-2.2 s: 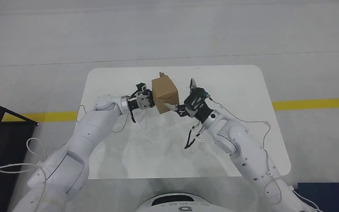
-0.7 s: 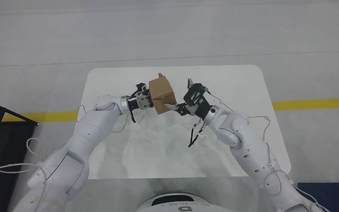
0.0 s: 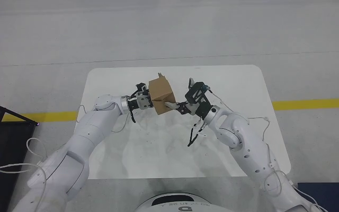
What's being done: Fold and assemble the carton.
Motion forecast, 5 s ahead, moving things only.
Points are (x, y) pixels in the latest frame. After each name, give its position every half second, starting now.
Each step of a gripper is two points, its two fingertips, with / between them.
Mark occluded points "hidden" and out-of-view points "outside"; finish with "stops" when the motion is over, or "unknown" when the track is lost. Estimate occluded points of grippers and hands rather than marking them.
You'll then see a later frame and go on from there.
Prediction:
brown cardboard carton: (162, 95) (160, 96) (161, 96) (162, 95) (163, 95) (163, 95) (163, 95) (166, 89) (164, 94) (160, 102) (158, 107)
robot's left gripper: (166, 95)/(166, 95) (166, 95)/(166, 95) (166, 95)/(166, 95) (166, 95)/(166, 95) (166, 95)/(166, 95) (166, 95)/(166, 95) (166, 95)/(166, 95) (166, 92)/(166, 92) (150, 73)/(150, 73) (147, 87)/(155, 84) (137, 99)/(150, 88)
robot's right gripper: (165, 104)/(187, 80) (162, 105)/(184, 81) (160, 106)/(182, 81) (167, 104)/(190, 80) (158, 114)/(178, 86) (160, 105)/(183, 81) (163, 111)/(183, 84) (175, 115)/(190, 85) (183, 111)/(201, 85) (181, 107)/(201, 88) (179, 104)/(199, 90)

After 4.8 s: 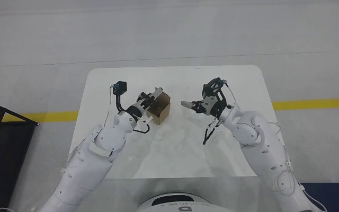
brown cardboard carton: (158, 108) (158, 107) (161, 108) (167, 111) (169, 111) (169, 111) (170, 111) (172, 111) (174, 110) (172, 112) (168, 109)
robot's left gripper: (147, 96)/(163, 89) (128, 95)/(142, 86) (144, 101)/(159, 94) (153, 106)/(164, 102) (143, 107)/(158, 101) (156, 107)/(162, 106) (156, 107)/(163, 106) (160, 108)/(167, 108) (159, 107)/(169, 105) (154, 109)/(166, 107) (149, 112)/(162, 109)
robot's right gripper: (181, 104)/(201, 87) (174, 104)/(195, 91) (180, 102)/(201, 90) (183, 101)/(203, 89) (184, 101)/(204, 89) (183, 103)/(204, 93) (184, 105)/(203, 98) (179, 107)/(199, 99) (179, 109)/(198, 100) stops

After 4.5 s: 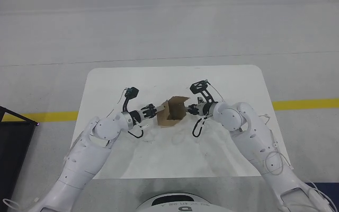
brown cardboard carton: (172, 112) (168, 109) (165, 107) (162, 104) (167, 102) (169, 102) (172, 106) (172, 109) (172, 109) (172, 110) (175, 111)
robot's left gripper: (154, 109)/(166, 107) (149, 112)/(162, 109) (140, 105)/(150, 100) (146, 103)/(154, 100) (150, 104)/(159, 101) (151, 104)/(160, 101) (150, 104)/(161, 101) (154, 106)/(163, 105) (157, 108)/(167, 107) (160, 109)/(170, 109) (166, 109)/(166, 109)
robot's right gripper: (180, 109)/(198, 101) (180, 110)/(198, 102) (176, 104)/(193, 95) (170, 103)/(186, 94) (168, 103)/(184, 94) (170, 103)/(183, 97) (176, 100)/(176, 100) (175, 108)/(190, 100) (177, 117)/(185, 109) (176, 115)/(185, 107) (177, 114)/(188, 103)

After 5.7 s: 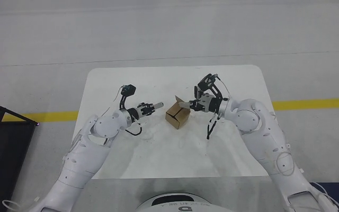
robot's left gripper: (145, 108)/(164, 104) (151, 114)/(164, 112) (152, 120)/(172, 119) (154, 114)/(175, 112) (154, 114)/(175, 112) (155, 113)/(176, 111) (151, 112)/(173, 109) (153, 115)/(173, 113) (148, 111)/(168, 108) (146, 110)/(167, 107) (147, 108)/(169, 106)
robot's right gripper: (179, 105)/(194, 90) (187, 86)/(200, 77) (177, 95)/(186, 88) (173, 102)/(181, 95) (176, 92)/(185, 81) (189, 94)/(202, 89) (185, 96)/(194, 93) (186, 106)/(195, 100) (183, 107)/(192, 101) stops

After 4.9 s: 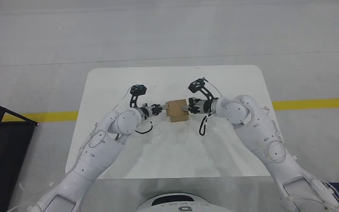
robot's left gripper: (147, 108)/(169, 106) (150, 109)/(173, 108) (147, 108)/(171, 106) (149, 108)/(171, 106) (159, 101)/(178, 101) (158, 101)/(179, 102) (163, 102)/(181, 104) (169, 102)/(179, 103) (179, 102)/(179, 102) (181, 103)/(181, 103) (184, 99)/(184, 99)
robot's right gripper: (181, 108)/(190, 102) (180, 109)/(189, 103) (180, 109)/(189, 103) (180, 108)/(189, 102) (182, 107)/(191, 101) (183, 107)/(192, 101) (184, 107)/(193, 101) (183, 107)/(193, 101) (183, 108)/(193, 102) (183, 107)/(193, 100) (186, 106)/(197, 99)

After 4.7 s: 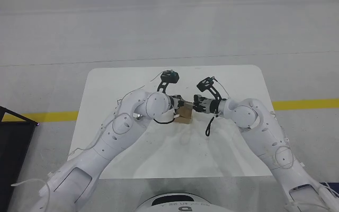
brown cardboard carton: (183, 112) (184, 107) (181, 105) stops
robot's left gripper: (182, 102)/(182, 102) (182, 98)/(183, 98) (163, 98)/(181, 96) (149, 102)/(172, 98) (148, 104)/(172, 100) (148, 104)/(172, 99) (148, 105)/(172, 100) (148, 104)/(171, 99) (151, 104)/(174, 100) (150, 104)/(174, 100) (150, 99)/(174, 95)

